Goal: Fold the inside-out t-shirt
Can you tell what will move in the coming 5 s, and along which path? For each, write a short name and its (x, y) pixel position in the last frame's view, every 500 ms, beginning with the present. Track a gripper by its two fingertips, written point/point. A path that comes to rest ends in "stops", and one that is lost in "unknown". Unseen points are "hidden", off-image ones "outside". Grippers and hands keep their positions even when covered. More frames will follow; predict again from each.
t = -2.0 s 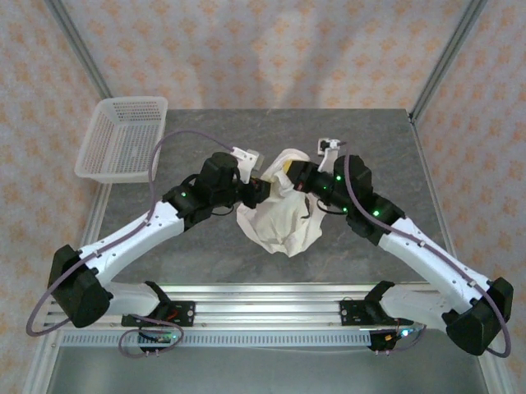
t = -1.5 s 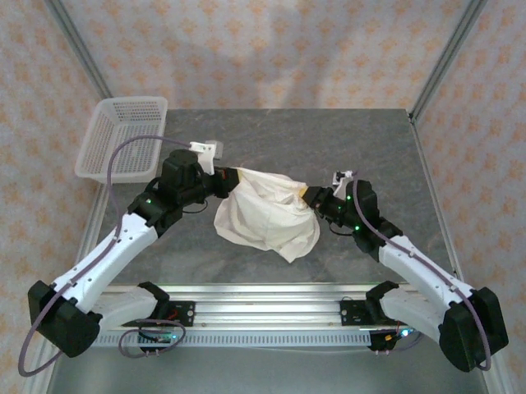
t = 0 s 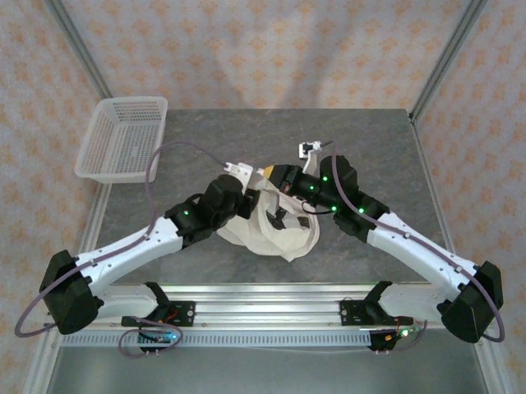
robot's left gripper: (246, 186)/(256, 190) (268, 183)/(269, 183) (266, 179)/(266, 179) (220, 168)/(237, 165) (235, 200)/(254, 208) (253, 193)/(253, 193) (259, 186)/(259, 186) (259, 189)/(259, 189) (239, 193)/(244, 194) (223, 192)/(238, 200) (260, 205)/(265, 209)
robot's right gripper: (267, 171)/(267, 171) (293, 174)/(301, 176) (256, 202)/(271, 195) (257, 199)/(257, 199) (270, 185)/(270, 185) (282, 183)/(282, 183) (294, 198)/(304, 198) (257, 206)/(263, 203) (263, 208)/(263, 208) (274, 191)/(274, 191) (270, 191)/(270, 191)

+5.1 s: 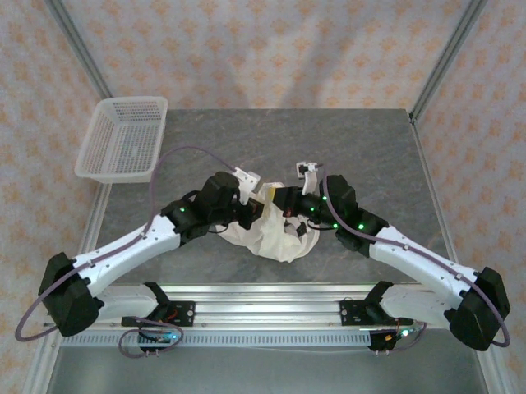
white t-shirt: (268, 223) (268, 222) (267, 222) (268, 222) (268, 222) (268, 222) (267, 221) (264, 215) (263, 213) (262, 214) (266, 217)
robot's left gripper: (263, 205)/(263, 205) (260, 194)/(260, 194) (261, 196)/(261, 196) (230, 197)/(230, 197) (230, 198)/(244, 206) (256, 194)/(267, 203) (274, 197)/(274, 197) (261, 161)/(261, 161) (257, 164)/(257, 164) (238, 160)/(238, 160) (217, 169)/(231, 165)
robot's right gripper: (271, 191)/(271, 191) (290, 194)/(297, 196) (275, 203)/(289, 205) (273, 192)/(273, 192) (276, 190)/(276, 190) (275, 191)/(275, 191) (275, 190)/(275, 190) (284, 201)/(285, 201) (256, 194)/(268, 190) (248, 195)/(248, 195) (267, 190)/(267, 190)

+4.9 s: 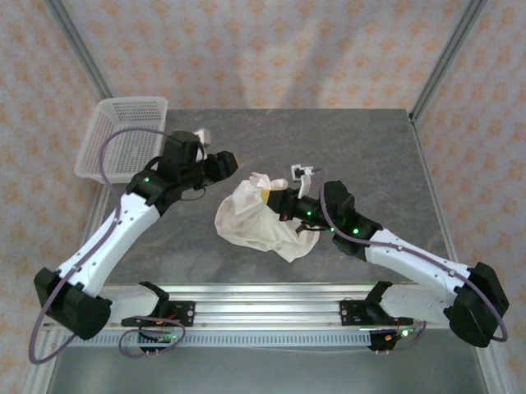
white t-shirt: (266, 218) (265, 216) (265, 215) (265, 215) (266, 217) (266, 220) (267, 221) (268, 223) (267, 223) (261, 215) (247, 223)
robot's left gripper: (223, 167)/(235, 162) (236, 188)/(252, 191) (254, 176)/(254, 176) (255, 179)/(255, 179) (256, 184)/(256, 184) (252, 187)/(252, 187) (242, 188)/(250, 188) (231, 187)/(249, 193) (254, 196)/(257, 197) (229, 160)/(229, 160) (122, 213)/(136, 201)
robot's right gripper: (264, 193)/(264, 193) (266, 190)/(266, 190) (282, 200)/(282, 200) (281, 201)/(291, 197) (272, 186)/(281, 183) (298, 202)/(305, 204) (287, 194)/(287, 194) (286, 194)/(286, 194) (282, 195)/(282, 195) (262, 209)/(262, 209) (289, 189)/(301, 191)

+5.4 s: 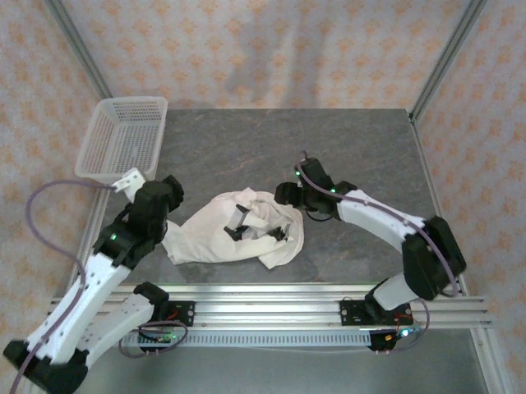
white t-shirt: (237, 229) (235, 229) (236, 230) (242, 227) (249, 224) (256, 221) stops
robot's left gripper: (145, 196)/(167, 181) (210, 181)/(236, 177) (247, 196)/(251, 197) (240, 165)/(240, 165) (204, 172)/(204, 172) (218, 203)/(218, 203) (222, 186)/(222, 186) (206, 186)/(218, 186) (221, 188)/(239, 191) (253, 205)/(254, 205) (237, 194)/(237, 194)
robot's right gripper: (279, 195)/(296, 199) (275, 208)/(275, 208) (291, 198)/(298, 199) (272, 207)/(278, 208) (324, 185)/(324, 185) (307, 225)/(316, 226) (241, 216)/(254, 208) (263, 207)/(263, 207) (269, 198)/(269, 198) (269, 198)/(269, 198) (295, 206)/(304, 208)

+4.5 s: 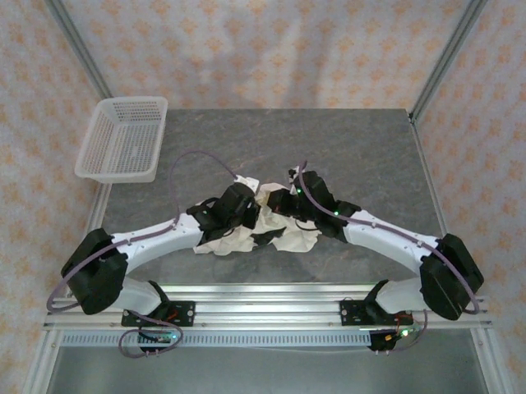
robot's left gripper: (253, 205)/(254, 205) (237, 194)/(237, 194) (239, 198)/(239, 198) (240, 199)/(240, 199) (236, 198)/(236, 199) (212, 214)/(223, 213) (245, 188)/(261, 195) (252, 217)/(266, 224) (246, 189)/(246, 189) (249, 193)/(249, 193) (231, 192)/(232, 192)
robot's right gripper: (268, 198)/(269, 198) (295, 206)/(303, 208) (274, 208)/(282, 206) (272, 223)/(280, 218) (276, 214)/(276, 214) (296, 211)/(296, 211) (286, 222)/(286, 222) (295, 225)/(295, 225) (299, 262)/(307, 260) (259, 218)/(271, 211) (249, 217)/(249, 217)

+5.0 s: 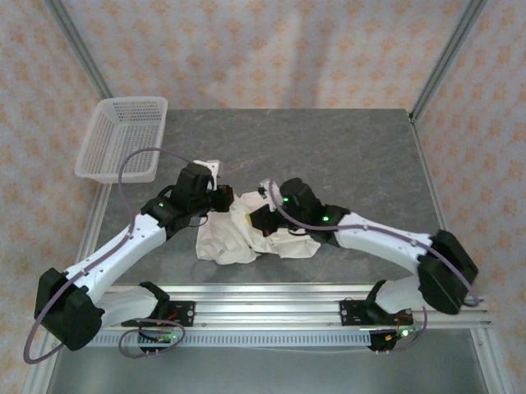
robot's left gripper: (230, 192)/(231, 192) (211, 190)/(222, 191) (255, 207)/(261, 207) (259, 206)/(259, 206) (245, 199)/(245, 199) (246, 200)/(246, 200) (232, 197)/(232, 197) (222, 206)/(226, 205) (253, 205)/(262, 210) (241, 199)/(259, 204) (244, 190)/(244, 190)
robot's right gripper: (249, 217)/(249, 217) (267, 201)/(267, 201) (265, 199)/(265, 199) (265, 198)/(265, 198) (289, 205)/(294, 206) (268, 214)/(282, 209) (270, 208)/(270, 208) (277, 199)/(277, 199) (273, 199)/(273, 199) (272, 198)/(272, 198) (280, 203)/(280, 203)

